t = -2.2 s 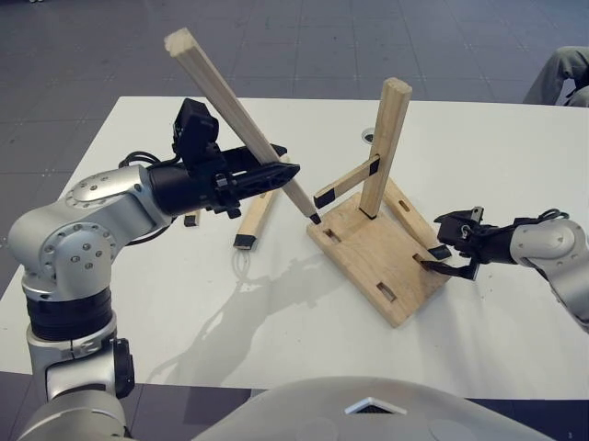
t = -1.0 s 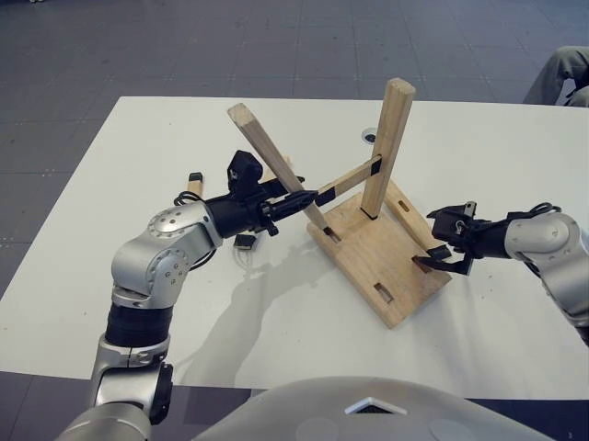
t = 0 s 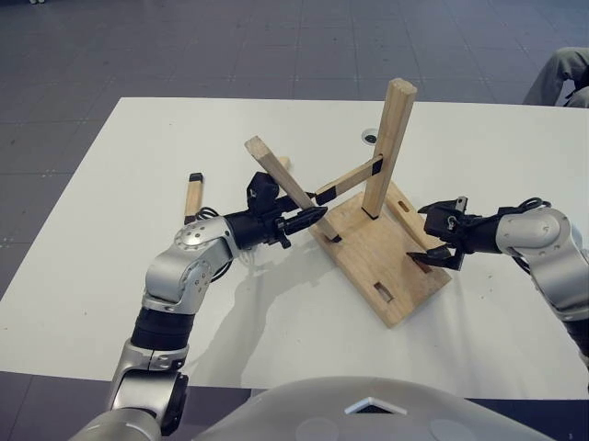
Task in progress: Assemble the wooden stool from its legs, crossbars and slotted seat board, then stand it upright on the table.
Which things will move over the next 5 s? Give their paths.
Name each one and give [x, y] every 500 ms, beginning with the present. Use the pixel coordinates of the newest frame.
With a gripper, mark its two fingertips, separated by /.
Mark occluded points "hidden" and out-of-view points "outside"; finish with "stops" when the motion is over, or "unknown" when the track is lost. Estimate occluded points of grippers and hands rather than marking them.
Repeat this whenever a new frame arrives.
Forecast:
wooden stool leg: [293, 189] [296, 182] [296, 181] [294, 180] [297, 180] [298, 179] stops
left gripper: [328, 209]/[315, 195] [329, 204]/[316, 188] [328, 203]/[314, 187] [326, 202]/[313, 186] [329, 203]/[315, 186] stops
right gripper: [406, 254]/[417, 211] [397, 225]/[418, 185] [379, 272]/[391, 231] [371, 255]/[385, 210] [342, 189]/[358, 136] [333, 195]/[334, 169] [326, 195]/[326, 171] [325, 193]/[325, 172] [325, 191]/[324, 171] stops

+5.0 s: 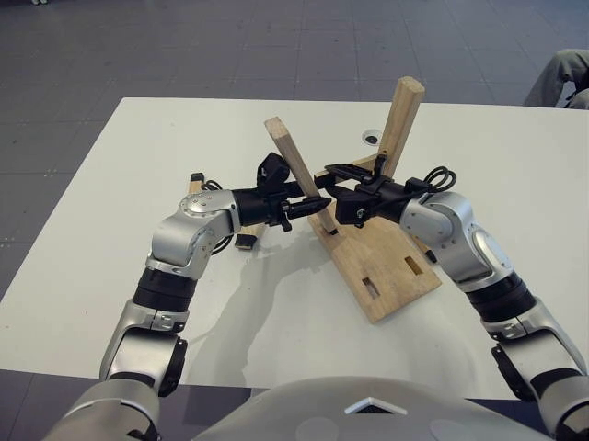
slotted wooden seat board: [374, 254] [374, 254] [374, 254] [374, 254] [373, 254] [372, 254] [372, 258] [376, 267] [377, 270] stops
wooden stool leg: [301, 175] [301, 175] [302, 176] [304, 176] [305, 176] [303, 175] [305, 177] [313, 183] [316, 186] stops
wooden stool leg: [392, 146] [392, 146] [393, 146] [394, 147] [396, 147] [393, 147] [394, 152] [404, 161] [408, 164] [408, 164] [412, 170]
black-tipped wooden crossbar: [350, 171] [351, 171] [351, 171] [352, 171] [353, 171] [350, 172] [351, 176] [359, 184] [363, 187] stops
left gripper: [331, 199]/[318, 183] [331, 199]/[318, 183] [332, 200]/[319, 183] [334, 200]/[320, 184] [335, 201]/[321, 184] [332, 201]/[318, 184] [333, 204]/[319, 187] [338, 213]/[324, 194] [340, 216]/[327, 197] stops
right gripper: [325, 187]/[324, 167] [325, 188]/[326, 164] [343, 221]/[344, 187] [361, 253]/[362, 209] [371, 265]/[375, 217] [377, 264]/[382, 216] [374, 251]/[378, 205] [362, 212]/[368, 173] [389, 180]/[402, 153] [439, 154]/[460, 140] [442, 155]/[463, 147]

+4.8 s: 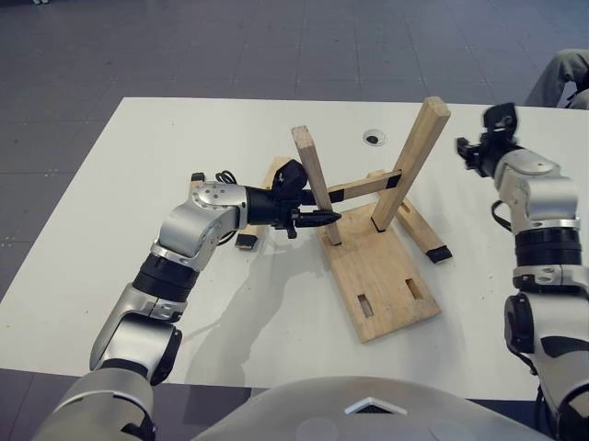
slotted wooden seat board: [377, 270] [373, 280] [376, 277] [375, 276] [374, 273] [370, 269] [368, 264] [367, 259] [366, 259] [362, 257] [361, 257]
wooden stool leg: [317, 186] [314, 191] [315, 192] [311, 190] [316, 186] [323, 173] [330, 165] [335, 159] [332, 159] [329, 155] [324, 157]
wooden stool leg: [410, 164] [413, 177] [410, 173] [405, 170] [411, 170] [421, 170] [427, 167] [430, 165] [429, 165] [428, 161] [421, 161]
black-tipped wooden crossbar: [364, 187] [363, 198] [363, 196] [359, 193] [364, 191] [371, 186] [377, 180] [381, 175] [379, 175] [376, 172] [370, 173]
left gripper: [341, 216]/[328, 197] [339, 223]/[326, 203] [340, 223]/[327, 204] [337, 220]/[324, 202] [340, 219]/[328, 198] [326, 232]/[320, 200] [340, 107]/[319, 89] [358, 13]/[324, 7] [392, 53]/[357, 49] [414, 126]/[384, 120] outside
right gripper: [458, 141]/[482, 136] [419, 177]/[434, 164] [400, 203]/[417, 195] [342, 234]/[352, 213] [380, 303]/[379, 278] [367, 315]/[363, 289] [364, 297]/[366, 263] [361, 282]/[368, 243] [359, 281]/[364, 242] [356, 280]/[360, 241] [355, 281]/[359, 242]

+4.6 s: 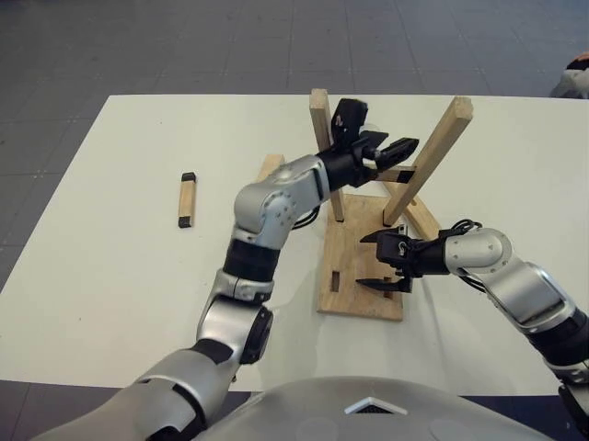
slotted wooden seat board: [362, 256] [361, 257] [360, 258] [352, 255] [343, 251] [347, 246] stops
wooden stool leg: [329, 154] [323, 157] [317, 160] [316, 156] [316, 149] [318, 145] stops
wooden stool leg: [428, 161] [420, 161] [411, 161] [409, 160] [408, 159] [411, 153] stops
black-tipped wooden crossbar: [375, 172] [369, 173] [363, 174] [361, 172] [360, 168] [362, 162] stops
black-tipped wooden crossbar: [188, 199] hidden hidden hidden [194, 199] [194, 199] [194, 199] [193, 200] [168, 174] [75, 69] hidden
left gripper: [419, 141]/[389, 134] outside outside outside outside [204, 210]/[162, 210] [202, 211]/[165, 211] [197, 212]/[173, 212] [175, 189]/[161, 191] [142, 76]/[117, 78] [335, 2]/[293, 0]
right gripper: [355, 280]/[359, 241] [355, 281]/[359, 242] [354, 283]/[359, 243] [346, 278]/[351, 239] [334, 271]/[342, 234] [327, 241]/[345, 195] [351, 237]/[379, 192] [382, 233]/[418, 197] [402, 167]/[445, 140] [451, 17]/[492, 0] outside

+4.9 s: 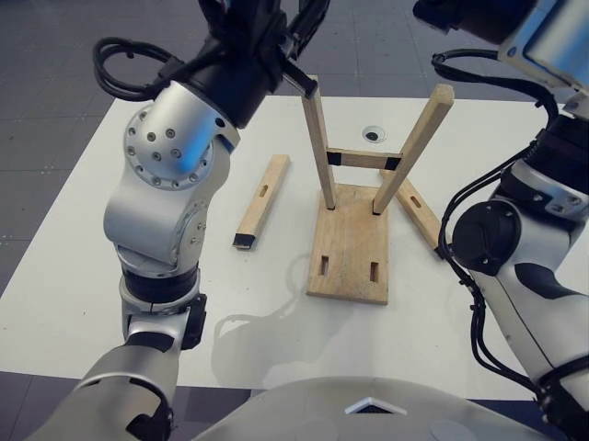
black-tipped wooden crossbar: hidden hidden hidden hidden hidden hidden [427, 171] [426, 174] [428, 178] [448, 180] [461, 183]
wooden stool leg: [420, 214] [420, 214] [420, 214] [420, 214] [420, 214] [420, 214] [420, 214] [420, 214] [421, 215] [433, 213] [440, 216]
left gripper: [331, 0]/[290, 0] [351, 9]/[306, 0] [371, 18]/[322, 0] [391, 27]/[338, 0] [382, 44]/[329, 11] [373, 62]/[321, 22] [368, 72]/[316, 27] [369, 71]/[316, 26] [371, 72]/[319, 27] [375, 74]/[324, 29] [379, 76]/[328, 31]
right gripper: outside outside outside outside outside outside [420, 148]/[432, 138] [419, 152]/[430, 142] [420, 154]/[430, 147] [448, 151]/[459, 149] [451, 166]/[480, 169]

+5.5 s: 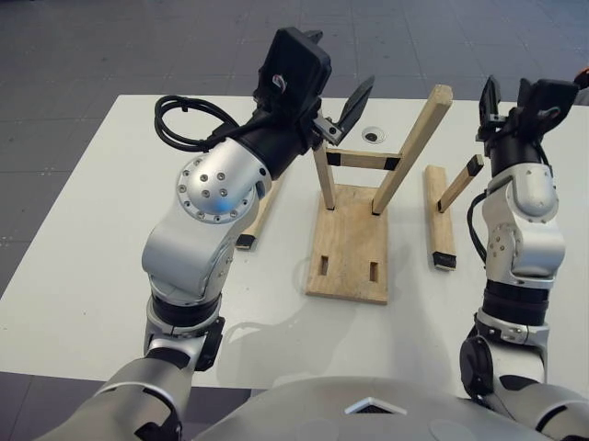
black-tipped wooden crossbar: [460, 184] [457, 183] [455, 183] [453, 183] [453, 182] [453, 182] [453, 182] [464, 170] [498, 132] hidden hidden
wooden stool leg: [440, 216] [440, 216] [440, 216] [440, 216] [440, 216] [440, 216] [440, 216] [448, 204] [479, 101] [437, 17] [364, 40]
left gripper: [374, 75]/[322, 31] [374, 75]/[322, 31] [374, 75]/[322, 31] [375, 75]/[322, 31] [375, 72]/[322, 29] [376, 70]/[322, 28] [378, 71]/[324, 30] [369, 68]/[314, 28] [333, 77]/[295, 36] [330, 109]/[322, 66] [355, 116]/[347, 78]
right gripper: [491, 75]/[525, 78] [483, 72]/[516, 74] [476, 69]/[507, 70] [461, 103]/[488, 102] [446, 151]/[470, 149] [439, 174]/[468, 171] [421, 236]/[455, 231] [436, 229]/[462, 226] [476, 118]/[501, 117] [441, 32]/[463, 21] [372, 81]/[391, 53]

